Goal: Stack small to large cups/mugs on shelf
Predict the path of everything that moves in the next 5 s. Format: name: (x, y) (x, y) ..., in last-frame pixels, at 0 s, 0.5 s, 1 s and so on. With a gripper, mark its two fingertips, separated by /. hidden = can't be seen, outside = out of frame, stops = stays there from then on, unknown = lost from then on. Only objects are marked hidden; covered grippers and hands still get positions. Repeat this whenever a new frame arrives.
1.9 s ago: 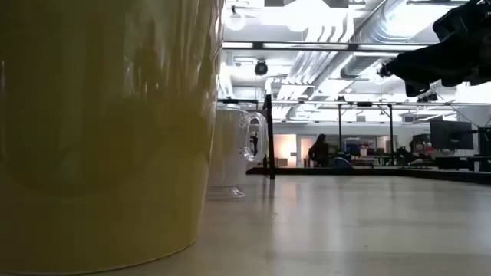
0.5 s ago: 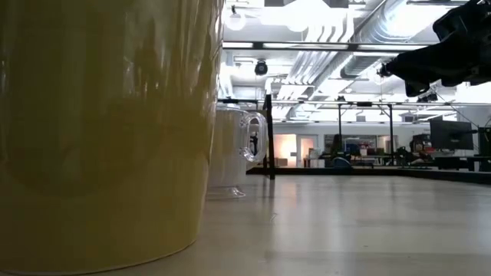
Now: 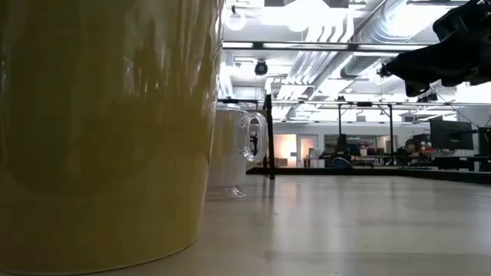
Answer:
robot's left gripper: (127, 50)/(120, 39) (126, 35)/(118, 22) (124, 35)/(115, 18) (123, 30)/(114, 12) (123, 27)/(114, 10) (123, 28)/(114, 10) (123, 27)/(114, 8) (124, 31)/(116, 13) (122, 53)/(115, 35) stops
robot's right gripper: (395, 62)/(385, 69) (395, 62)/(385, 69) (394, 62)/(384, 69) (393, 49)/(384, 64) (386, 59)/(380, 74) (386, 60)/(380, 74) (386, 60)/(380, 74) (385, 59)/(381, 75) (386, 27)/(377, 43) (349, 40)/(345, 53) (317, 52)/(322, 66)

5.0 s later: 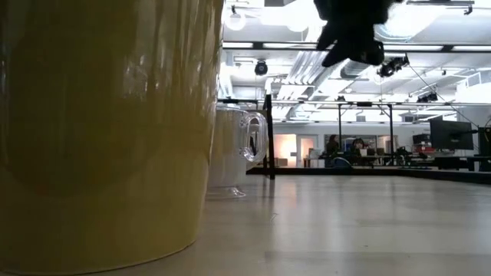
robot's left gripper: (123, 53)/(116, 35) (119, 51)/(110, 33) (118, 51)/(109, 33) stops
robot's right gripper: (317, 52)/(322, 66) (278, 36)/(289, 54) (249, 63)/(264, 79) (246, 79)/(263, 93) (245, 65)/(260, 82) (264, 84)/(277, 99) (259, 100)/(271, 112) (253, 98)/(265, 111) (249, 112)/(261, 124) (251, 125)/(259, 132) (255, 132)/(255, 133)

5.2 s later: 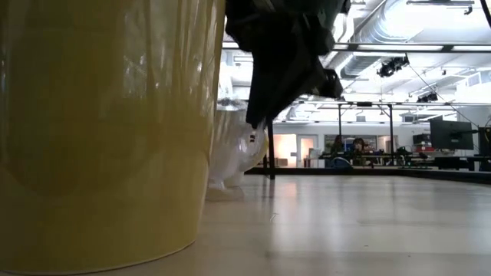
clear glass mug: (226, 144) (226, 61) (235, 55) (239, 67) (237, 74) (236, 77) (235, 81) (236, 84) (239, 86) (238, 88) (235, 88)
robot's right gripper: (257, 124)/(257, 124) (258, 43)/(258, 43) (259, 41)/(259, 41) (259, 57)/(259, 57) (255, 65)/(255, 65) (244, 64)/(244, 64) (237, 77)/(237, 77) (251, 72)/(251, 72) (254, 79)/(254, 79) (253, 82)/(253, 82) (250, 86)/(251, 87)

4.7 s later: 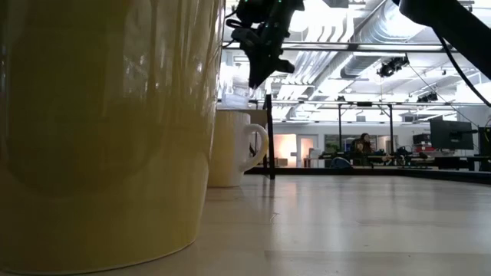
robot's left gripper: (121, 52)/(113, 34) (120, 52)/(112, 34) (120, 52)/(112, 34) (120, 52)/(112, 34) (120, 59)/(114, 39) (135, 66)/(129, 47) (140, 68)/(134, 50) (134, 64)/(126, 44) (125, 59)/(116, 37) (117, 56)/(106, 34) (108, 52)/(97, 30)
robot's right gripper: (250, 86)/(251, 86) (250, 86)/(251, 87) (246, 84)/(250, 87) (245, 73)/(249, 76) (264, 52)/(268, 56) (280, 25)/(282, 30) (302, 77)/(304, 80) (281, 96)/(284, 100) (270, 107)/(273, 111) (253, 111)/(256, 115) (256, 122)/(259, 125)

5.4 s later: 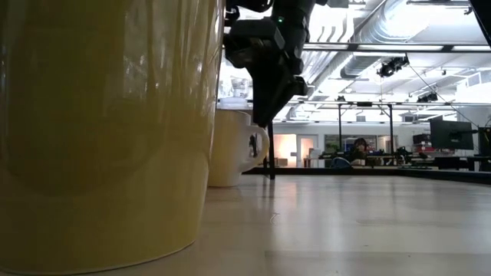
small yellow ceramic mug: (229, 147) (228, 147) (223, 148) (222, 148) (221, 148) (221, 148) (220, 148) (218, 148) (214, 147) (217, 145) (230, 145)
robot's right gripper: (258, 124)/(262, 127) (260, 126)/(264, 129) (262, 117)/(268, 122) (255, 113)/(257, 116) (251, 115)/(254, 118) (252, 130)/(254, 133) (250, 130)/(251, 131) (248, 129)/(249, 130) (240, 126)/(241, 126) (237, 115)/(237, 115) (237, 102)/(237, 103)

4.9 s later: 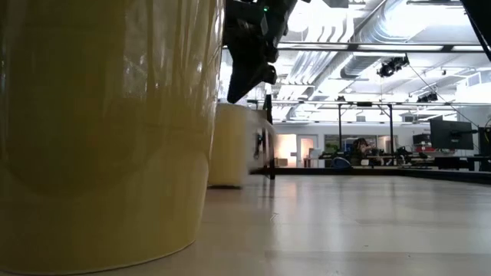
small yellow ceramic mug: (230, 145) (227, 147) (226, 147) (226, 147) (225, 147) (225, 147) (225, 147) (224, 142) (215, 116) (207, 91) (202, 75)
robot's right gripper: (231, 100)/(232, 101) (239, 105)/(239, 105) (259, 111)/(260, 112) (258, 110)/(259, 113) (257, 129)/(258, 132) (253, 130)/(253, 132) (253, 130)/(253, 131) (252, 130)/(252, 130) (246, 118)/(246, 119) (235, 89)/(235, 89) (224, 40)/(224, 41)

